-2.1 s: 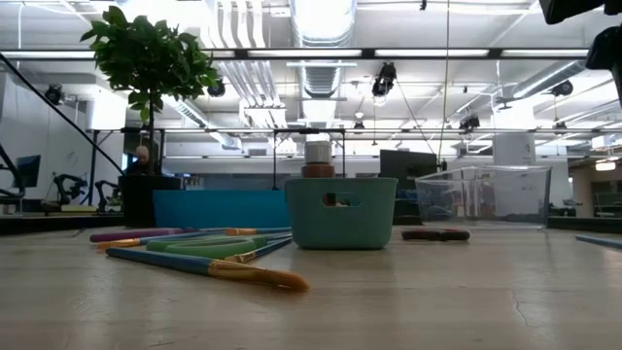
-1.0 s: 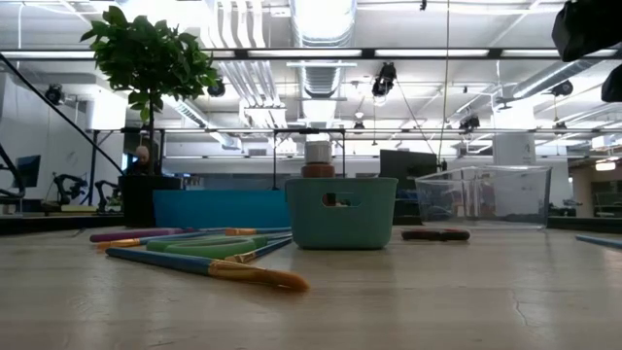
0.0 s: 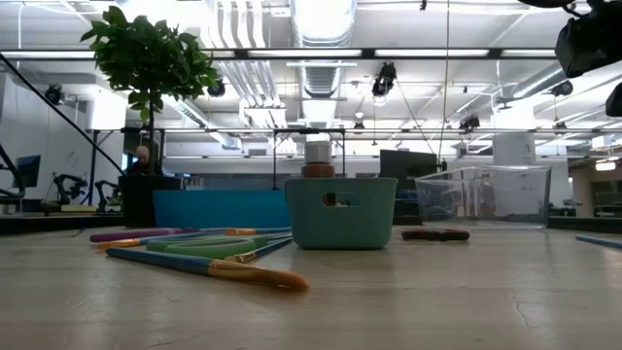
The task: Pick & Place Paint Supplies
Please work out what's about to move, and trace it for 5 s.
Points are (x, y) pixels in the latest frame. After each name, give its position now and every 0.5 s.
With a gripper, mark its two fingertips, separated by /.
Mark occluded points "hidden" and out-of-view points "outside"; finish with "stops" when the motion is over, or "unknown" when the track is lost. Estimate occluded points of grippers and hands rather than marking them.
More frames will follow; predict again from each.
black paint bottle with white cap: hidden hidden hidden hidden hidden hidden hidden hidden (374, 89) (363, 119) (362, 135)
blue-handled paintbrush: (608, 243) (608, 243) (608, 243) (608, 243) (605, 244) (599, 246) stops
robot's right gripper: outside outside outside outside outside outside (532, 63)/(531, 77) (438, 63)/(437, 75) (366, 64)/(367, 75) (359, 90)/(361, 98) (361, 108)/(362, 115)

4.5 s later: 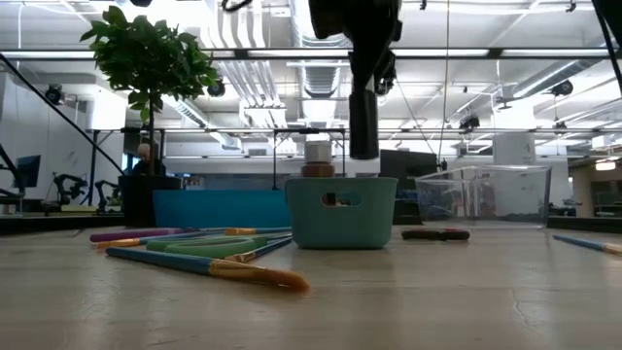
black paint bottle with white cap: (363, 119) (362, 135) (360, 151) (359, 165) (358, 174) (357, 178) (356, 181) (354, 183) (353, 185) (350, 188) (347, 193)
robot's right gripper: (359, 90)/(361, 98) (361, 108)/(362, 115) (359, 125)/(360, 132) (359, 141)/(361, 147) (352, 144)/(354, 150) (353, 151)/(355, 156) (354, 154)/(356, 160) (351, 154)/(352, 159) (351, 155)/(352, 161) (352, 167)/(354, 171) (345, 171)/(345, 175)

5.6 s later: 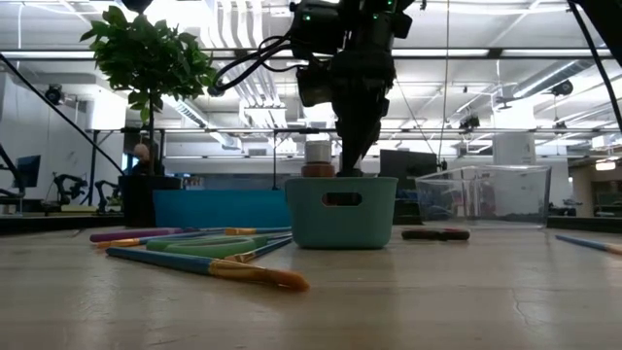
robot's right gripper: (349, 172)/(349, 176) (350, 174)/(350, 177) (351, 174)/(352, 180) (348, 157)/(349, 169) (360, 89)/(360, 117) (415, 15)/(411, 60) outside/(490, 30) outside outside outside outside

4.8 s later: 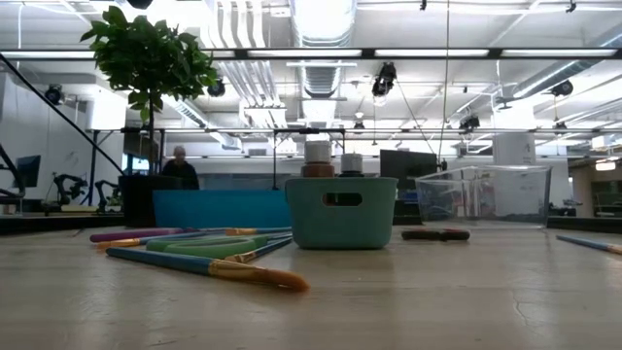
red paint bottle with white cap: hidden hidden hidden hidden (475, 90) (393, 103) (363, 135) (364, 155) (364, 170) (363, 180) (360, 183)
robot's right gripper: outside outside outside outside (460, 28)/(462, 47) (393, 59)/(396, 72) (359, 90)/(361, 100) (364, 117)/(365, 125) (362, 132)/(363, 139) (362, 143)/(362, 149) (360, 143)/(359, 150)

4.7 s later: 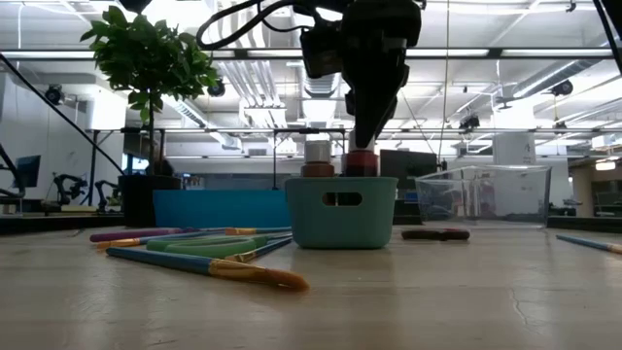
red paint bottle with white cap: (362, 182) (359, 184) (357, 191) stops
robot's right gripper: (360, 143)/(361, 150) (361, 146)/(359, 152) (359, 156)/(357, 161) (361, 158)/(359, 163) (364, 145)/(357, 158) (368, 12)/(373, 41) outside/(444, 17) (495, 19)/(537, 51) (551, 68)/outside (567, 105)/outside (576, 206)/outside

